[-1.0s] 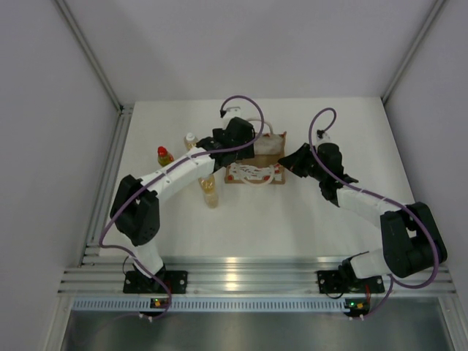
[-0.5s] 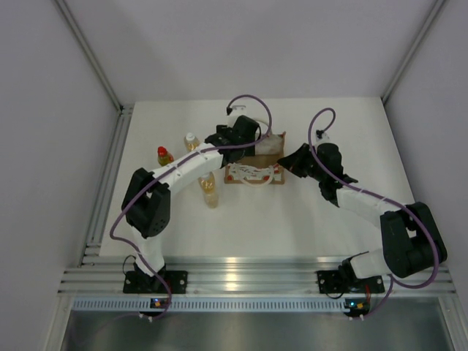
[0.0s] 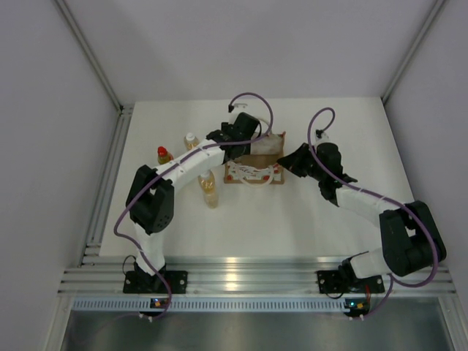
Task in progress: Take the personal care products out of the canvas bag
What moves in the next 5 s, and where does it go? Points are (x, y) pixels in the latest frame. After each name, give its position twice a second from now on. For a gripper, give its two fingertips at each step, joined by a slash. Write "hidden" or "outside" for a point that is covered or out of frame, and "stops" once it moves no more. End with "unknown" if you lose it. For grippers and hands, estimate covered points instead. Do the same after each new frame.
clear bottle with dark cap: hidden hidden (236, 152) (235, 146) (217, 139) (193, 152) (183, 170) hidden hidden hidden hidden
left gripper: (231, 147)/(246, 150) (232, 146)/(245, 149) (231, 142)/(244, 145) (228, 133)/(241, 136) (207, 126)/(221, 129) (183, 139)/(197, 141) (171, 156)/(186, 157) (170, 172)/(184, 174) (173, 176)/(186, 178) (176, 175)/(189, 176) (176, 173)/(190, 173)
right gripper: (277, 161)/(279, 163) (277, 161)/(279, 163) (277, 160)/(279, 163) (279, 157)/(282, 160) (274, 150)/(288, 160) (277, 138)/(296, 150) (292, 141)/(305, 157) (302, 159)/(315, 181) (305, 171)/(318, 194) (306, 174)/(320, 198) (306, 175)/(320, 199)

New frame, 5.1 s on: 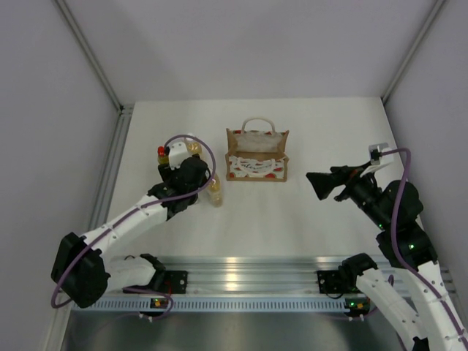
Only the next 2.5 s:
left gripper: (175, 172)/(190, 172) (150, 158)/(192, 144) (116, 154)/(166, 136) (122, 174)/(145, 196) (123, 183)/(143, 210) (120, 186)/(141, 212)
right gripper: (306, 175)/(320, 199) (308, 173)/(321, 198) (329, 171)/(331, 193) (348, 174)/(345, 196) (362, 183)/(357, 207) (361, 183)/(356, 208)

